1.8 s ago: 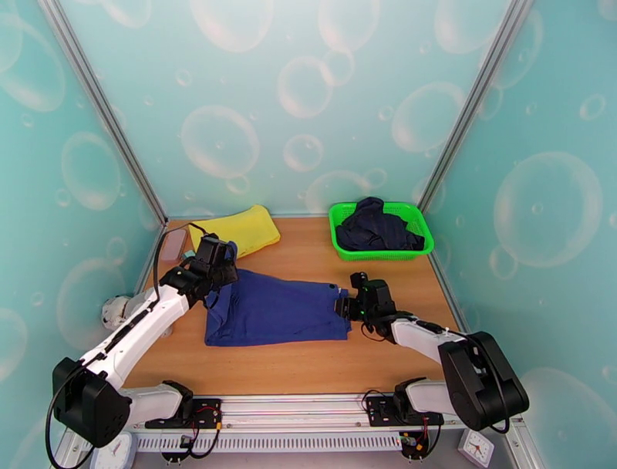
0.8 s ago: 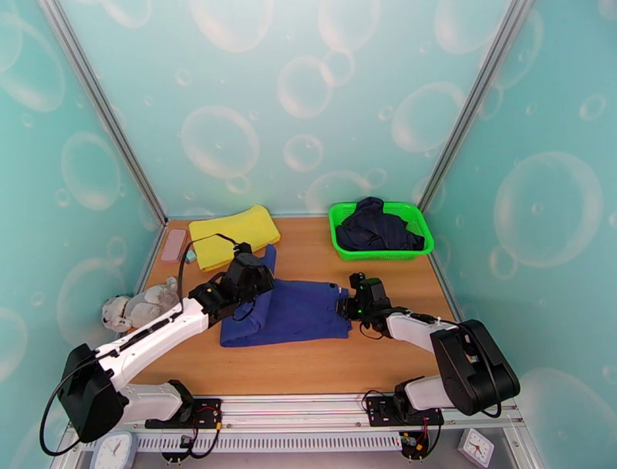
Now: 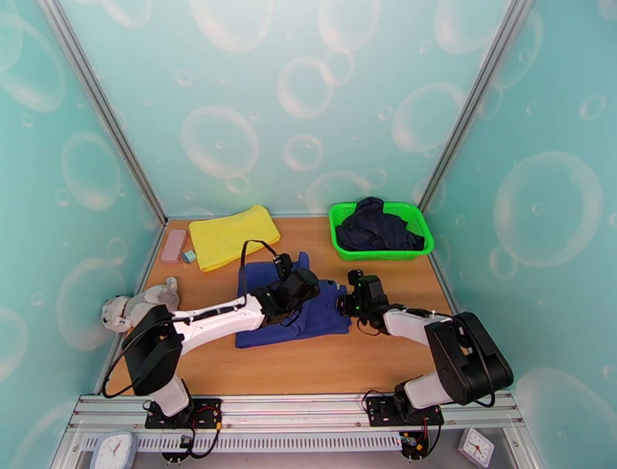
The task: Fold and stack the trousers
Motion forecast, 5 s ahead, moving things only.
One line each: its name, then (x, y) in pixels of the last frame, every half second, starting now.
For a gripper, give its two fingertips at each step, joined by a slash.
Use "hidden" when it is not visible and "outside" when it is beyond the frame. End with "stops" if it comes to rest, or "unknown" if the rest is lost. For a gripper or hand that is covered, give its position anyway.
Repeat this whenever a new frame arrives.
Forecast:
left gripper: (318, 293)/(316, 290) (335, 297)/(333, 292) (345, 299)/(342, 293) (324, 291)/(307, 289) (304, 283)/(278, 284) (292, 278)/(266, 280) (279, 274)/(253, 276) (268, 280)/(243, 283) (258, 289)/(233, 294) (261, 292)/(243, 292) (271, 303)/(270, 295)
right gripper: (338, 308)/(339, 302) (338, 307)/(339, 301) (340, 307)/(341, 302) (343, 297)/(358, 297) (341, 289)/(363, 292) (335, 287)/(356, 289) (329, 285)/(349, 287) (331, 282)/(350, 285) (334, 278)/(353, 282) (329, 288)/(343, 286) (330, 304)/(331, 295)

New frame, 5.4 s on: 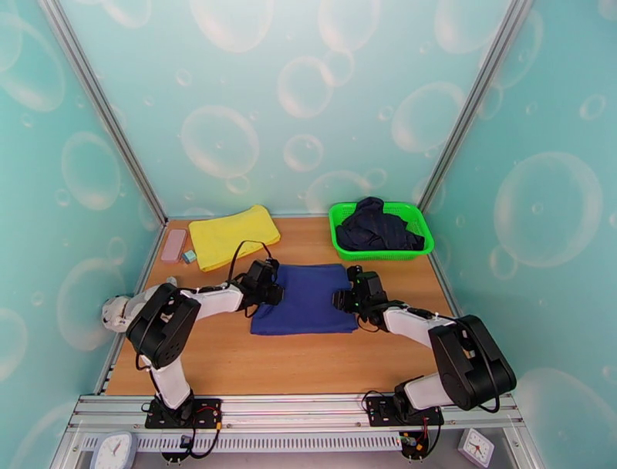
blue trousers: (305, 299) (296, 276) (289, 257) (281, 240) (273, 223) (262, 222) (248, 224) (237, 226) (232, 227) (224, 229) (220, 235)
left gripper: (281, 296)/(281, 290) (281, 261)/(280, 257) (278, 238)/(275, 234) (271, 222)/(269, 218) (265, 206)/(262, 203) (249, 205)/(246, 202) (231, 206)/(228, 203) (217, 210)/(214, 207) (209, 212)/(207, 209) (205, 211)/(198, 209) (200, 223)/(182, 223)
right gripper: (334, 303)/(335, 295) (326, 298)/(328, 292) (322, 298)/(325, 291) (321, 300)/(324, 293) (320, 302)/(322, 294) (319, 301)/(321, 294) (318, 302)/(320, 294) (316, 301)/(318, 294) (315, 300)/(317, 292) (313, 299)/(315, 291) (321, 296)/(328, 290)

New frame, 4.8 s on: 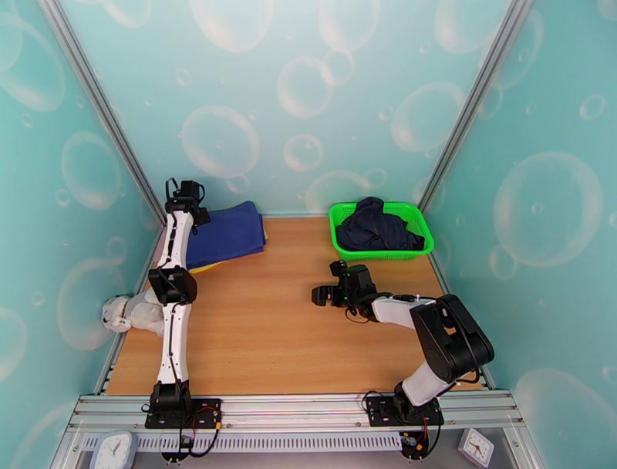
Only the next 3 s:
left gripper: (205, 218)/(191, 217) (192, 231)/(170, 232) (179, 244)/(149, 248) (185, 265)/(153, 270) (197, 279)/(169, 282) (206, 271)/(179, 273) (206, 270)/(179, 272)
right gripper: (311, 298)/(314, 290) (337, 292)/(350, 289) (362, 285)/(385, 287) (384, 282)/(413, 291) (380, 276)/(413, 281) (370, 270)/(408, 272) (368, 268)/(407, 271)

